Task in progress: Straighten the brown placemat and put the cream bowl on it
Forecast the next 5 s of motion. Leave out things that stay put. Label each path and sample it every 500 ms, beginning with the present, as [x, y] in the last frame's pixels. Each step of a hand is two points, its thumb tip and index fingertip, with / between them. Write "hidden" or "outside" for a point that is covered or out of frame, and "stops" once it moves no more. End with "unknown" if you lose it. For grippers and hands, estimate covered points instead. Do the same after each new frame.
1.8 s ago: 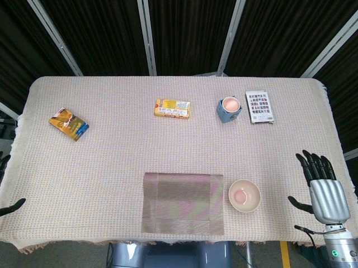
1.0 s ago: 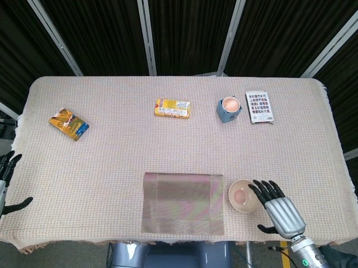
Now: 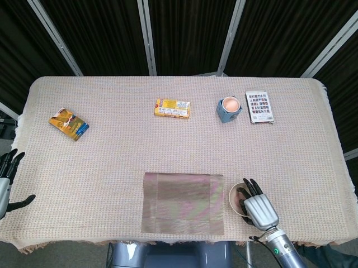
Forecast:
cream bowl: [245, 199] [256, 174] [276, 149] [285, 142] stops
left robot hand: [35, 196]/[24, 153] [35, 196]/[24, 153] [34, 194]/[23, 152] [34, 195]/[24, 153] [39, 197]/[30, 155] [73, 208]/[77, 169] [112, 224]/[124, 211] [129, 231]/[142, 222] [138, 232]/[150, 223] [144, 232]/[157, 225] [147, 232]/[159, 226]
right robot hand: [243, 218]/[241, 203] [252, 192]/[252, 180] [270, 165]/[272, 155] [277, 156]/[277, 134] [274, 163]/[277, 127] [287, 182]/[296, 142] [287, 195]/[295, 155] [290, 193]/[300, 152] stops

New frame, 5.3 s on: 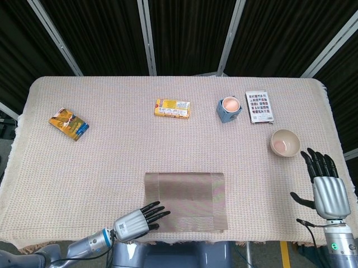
brown placemat: [186, 202] [186, 202] [186, 200] [185, 198] [177, 183] [167, 167] stops
left robot hand: [148, 232]/[158, 227] [151, 230]/[157, 227] [155, 212]/[159, 208] [158, 188]/[163, 183] [137, 145]/[140, 141] [105, 138]/[106, 122] [86, 148]/[80, 109] [56, 167]/[42, 126] [49, 173]/[33, 132] [50, 174]/[36, 133] [52, 175]/[38, 133]
right robot hand: [291, 193]/[301, 152] [291, 193]/[301, 152] [292, 193]/[302, 151] [293, 192]/[304, 150] [293, 192]/[304, 151] [288, 194]/[296, 153] [268, 198]/[265, 159] [241, 207]/[226, 174] [227, 206]/[209, 178] [221, 203]/[202, 177] [218, 201]/[199, 176]

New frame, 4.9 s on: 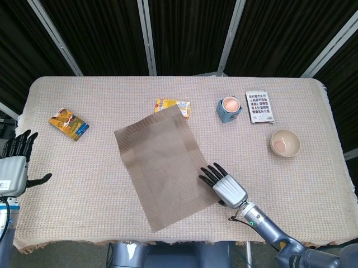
brown placemat: [167, 167] [164, 165] [161, 162] [161, 162] [166, 167] [192, 178] [197, 172] [197, 170] stops
left robot hand: [51, 175]/[37, 133] [52, 175]/[39, 133] [52, 175]/[39, 133] [53, 175]/[40, 134] [54, 177]/[42, 136] [57, 177]/[45, 136] [55, 178]/[44, 137] [58, 180]/[50, 139] [79, 182]/[79, 149] [113, 182]/[123, 164] [128, 180]/[139, 166]
right robot hand: [219, 202]/[199, 176] [213, 197]/[195, 173] [211, 194]/[197, 178] [210, 191]/[205, 183] [216, 197]/[211, 190] [242, 189]/[238, 184] [239, 166]/[235, 161] [238, 154]/[228, 142] [260, 160]/[247, 132] [280, 189]/[285, 150] [286, 191]/[297, 152]

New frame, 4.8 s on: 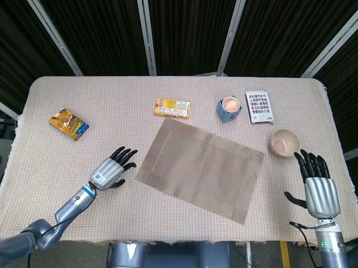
brown placemat: [200, 170] [200, 170] [200, 170] [200, 170] [200, 171] [202, 173] [195, 178] [185, 185] [178, 189] [174, 190] [174, 190]
left robot hand: [124, 180]/[135, 166] [134, 180]/[145, 166] [136, 179]/[146, 167] [140, 179]/[150, 170] [143, 182]/[149, 176] [145, 187]/[149, 184] [139, 197]/[142, 194] [130, 214]/[132, 211] [123, 219]/[125, 216] [115, 227]/[131, 206] [99, 200]/[109, 165]
right robot hand: [285, 193]/[295, 153] [289, 189]/[300, 150] [290, 188]/[304, 148] [291, 187]/[304, 147] [290, 187]/[304, 147] [290, 187]/[303, 147] [288, 188]/[302, 148] [287, 189]/[300, 149] [286, 190]/[299, 149] [286, 190]/[298, 149] [285, 189]/[294, 149]

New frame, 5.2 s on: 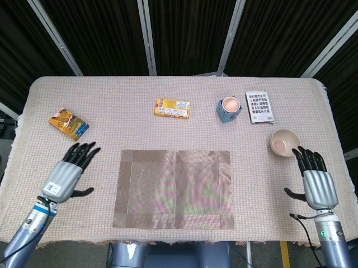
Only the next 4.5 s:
cream bowl: [285, 143] [285, 143] [285, 143] [283, 142] [273, 139] [236, 144] [186, 166] [174, 179] stops
left robot hand: [93, 189]/[100, 149] [56, 170]/[45, 128] [52, 170]/[40, 128] [54, 171]/[43, 129] [57, 172]/[46, 130] [57, 173]/[47, 132] [54, 172]/[44, 131] [55, 173]/[45, 131] [56, 174]/[46, 133] [48, 180]/[37, 139]
right robot hand: [285, 189]/[293, 150] [276, 179]/[277, 142] [277, 171]/[279, 137] [279, 164]/[280, 145] [271, 155]/[272, 149] [238, 161]/[237, 155] [194, 176]/[188, 169] [184, 187]/[177, 182] [187, 187]/[174, 177] [233, 179]/[221, 152]

